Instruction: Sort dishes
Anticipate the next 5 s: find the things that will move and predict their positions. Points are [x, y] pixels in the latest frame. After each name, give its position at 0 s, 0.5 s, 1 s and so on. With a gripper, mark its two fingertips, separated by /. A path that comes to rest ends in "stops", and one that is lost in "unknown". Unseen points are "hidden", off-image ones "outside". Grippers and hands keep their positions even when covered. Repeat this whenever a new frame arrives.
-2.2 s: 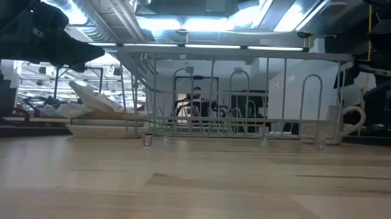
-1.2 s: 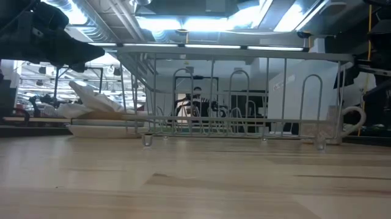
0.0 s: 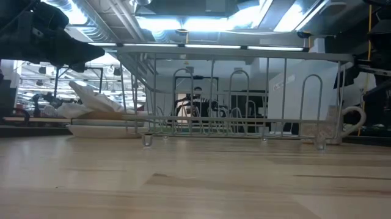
robot's right gripper: [364, 101]/[325, 90] [357, 98]/[322, 87] [310, 55]/[306, 50] outside outside outside [161, 20]/[175, 13] [161, 39]/[176, 42] [155, 64]/[169, 73] [157, 75]/[175, 82] [139, 66]/[155, 70]

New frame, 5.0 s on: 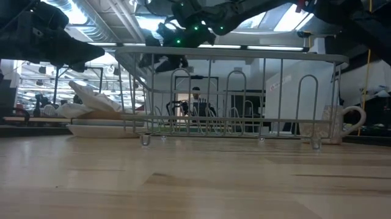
white wire dish rack: [229, 96] [229, 96] [220, 96] [233, 96] [242, 96] [246, 97] [246, 97] [246, 97] [244, 99] [238, 106] [241, 108]
robot's right gripper: [139, 66]/[155, 70] [123, 78]/[137, 75] [114, 78]/[130, 73] [134, 84]/[145, 77] [169, 73]/[173, 66] [173, 50]/[169, 54] [206, 35]/[200, 47] [218, 53]/[214, 60] [230, 90]/[227, 88] [227, 97]/[225, 95] [235, 100]/[234, 99]

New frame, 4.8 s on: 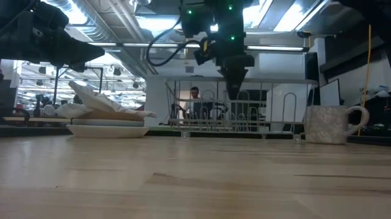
robot's left gripper: [103, 53]/[101, 52] [103, 53]/[101, 52] [103, 53]/[101, 52] [103, 53]/[101, 52] [103, 53]/[101, 52] [102, 52]/[101, 50] [91, 18]/[89, 14] outside outside outside outside
robot's right gripper: [233, 100]/[232, 99] [235, 100]/[234, 100] [236, 98]/[232, 96] [227, 68]/[224, 67] [173, 46]/[174, 41] [138, 56]/[141, 52] [110, 81]/[114, 75] [105, 85]/[109, 79] [99, 99]/[104, 91] [102, 101]/[106, 96] [106, 108]/[107, 106]

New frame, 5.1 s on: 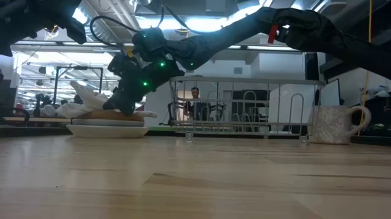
white towel with red stripes: [100, 105] [100, 105] [100, 105] [100, 105] [99, 106] [99, 106] [99, 106] [99, 106] [99, 106] [101, 104] [104, 97]
robot's left gripper: outside [87, 3]/[84, 1] [106, 43]/[104, 40] [93, 42]/[94, 37] [76, 71]/[81, 66] [77, 90]/[84, 86] [84, 69]/[91, 66] [68, 85]/[77, 82] [74, 91]/[84, 89] [97, 91]/[98, 91] [108, 58]/[108, 58]
robot's right gripper: [106, 109]/[108, 107] [109, 107]/[109, 107] [107, 106]/[108, 104] [107, 106]/[108, 104] [107, 106]/[108, 104] [107, 105]/[108, 104] [107, 105]/[108, 104] [107, 105]/[108, 104] [107, 105]/[108, 104] [107, 103]/[108, 102] [116, 76]/[116, 75]

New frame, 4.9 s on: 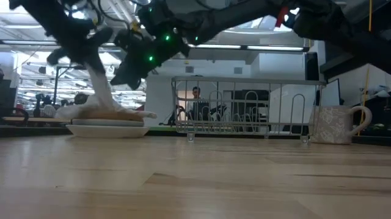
white towel with red stripes: [102, 101] [111, 82] [125, 59] [155, 55] [199, 59] [269, 103] [269, 126] [263, 130] stops
robot's left gripper: [105, 70]/[105, 70] [113, 20]/[113, 20] outside outside outside outside [206, 57]/[206, 57] [196, 56]/[191, 45] [141, 28]/[130, 11] [123, 65]/[122, 67] [107, 93]/[108, 96]
robot's right gripper: [113, 82]/[114, 81] [134, 45]/[134, 44] outside outside outside outside outside outside outside [209, 3]/[208, 3] [216, 9]/[215, 9]

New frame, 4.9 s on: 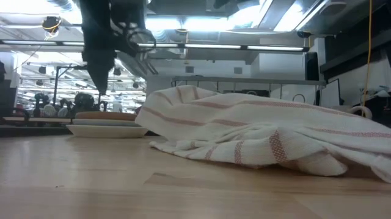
brown divided plate: [109, 116] [109, 116] [108, 117] [101, 114] [99, 105] [108, 78] [113, 67] [118, 55] [123, 46] [126, 46] [126, 47]
robot's left gripper: [105, 91]/[105, 94] [112, 104]/[114, 106] [109, 116]/[111, 118] [108, 117]/[108, 117] [104, 106]/[104, 106] [109, 68]/[109, 67] [114, 27]/[114, 27] [111, 25]/[111, 25] [115, 26]/[115, 25] stops
robot's right gripper: [216, 9]/[215, 9] [216, 9]/[215, 9] [215, 9]/[215, 9] [210, 18]/[209, 18] [208, 25]/[207, 25] [205, 25]/[203, 24] [175, 18]/[173, 17] [161, 17]/[156, 13] [148, 13]/[140, 7] [147, 37]/[138, 32] [147, 38]/[142, 35]

